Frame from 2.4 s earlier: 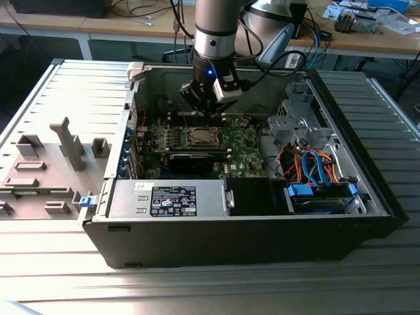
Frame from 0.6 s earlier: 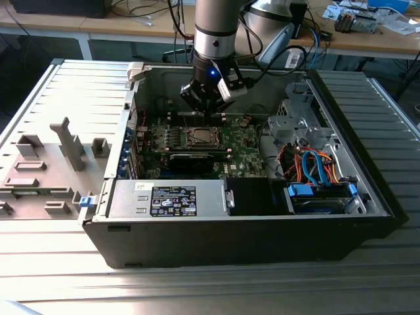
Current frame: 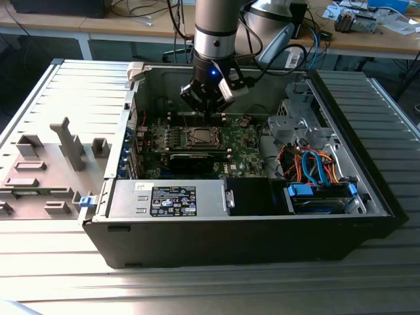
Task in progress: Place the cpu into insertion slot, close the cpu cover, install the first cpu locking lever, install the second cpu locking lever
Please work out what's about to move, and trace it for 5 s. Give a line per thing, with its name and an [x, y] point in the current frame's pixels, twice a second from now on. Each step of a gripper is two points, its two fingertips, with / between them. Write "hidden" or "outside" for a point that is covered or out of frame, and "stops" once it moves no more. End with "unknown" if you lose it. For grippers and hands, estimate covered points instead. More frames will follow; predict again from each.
gripper: [207, 127]/[207, 127] [207, 127]/[207, 127] [207, 126]/[206, 126] [207, 126]/[206, 126] [203, 126]/[202, 126] [200, 126]/[200, 126] [199, 126]/[198, 126] [197, 126]/[197, 126] [196, 126]/[196, 126] stops

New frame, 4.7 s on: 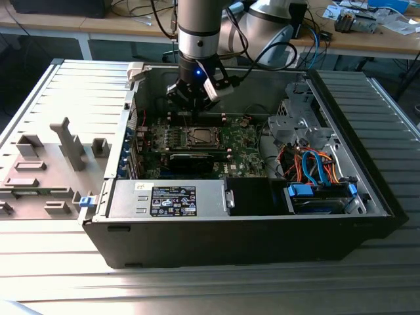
gripper: [194, 126]/[194, 126] [192, 126]/[192, 126] [190, 126]/[190, 126] [189, 126]/[189, 126] [188, 126]/[188, 126] [187, 126]/[187, 126] [186, 126]/[186, 126] [183, 126]/[182, 126] [177, 125]/[177, 125] stops

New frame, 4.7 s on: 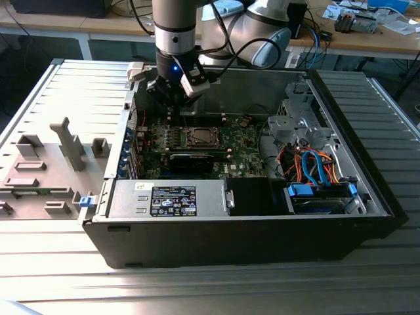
gripper: [176, 122]/[176, 122] [176, 121]/[176, 121] [176, 118]/[176, 118] [175, 118]/[175, 118] [173, 117]/[173, 117] [173, 114]/[173, 114] [173, 113]/[173, 113] [173, 112]/[173, 112] [174, 113]/[174, 113] [178, 113]/[178, 113] [180, 113]/[179, 113]

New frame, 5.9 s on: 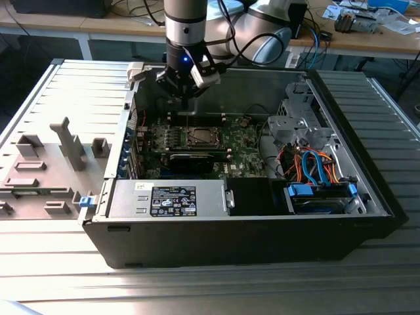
metal CPU locking lever: [187, 121] [192, 121] [197, 121] stops
gripper: [183, 113]/[183, 113] [185, 113]/[185, 113] [188, 113]/[188, 113] [191, 113]/[191, 113] [194, 113]/[194, 113] [196, 113]/[196, 113] [199, 113]/[199, 113] [201, 113]/[201, 113] [204, 113]/[203, 113] stops

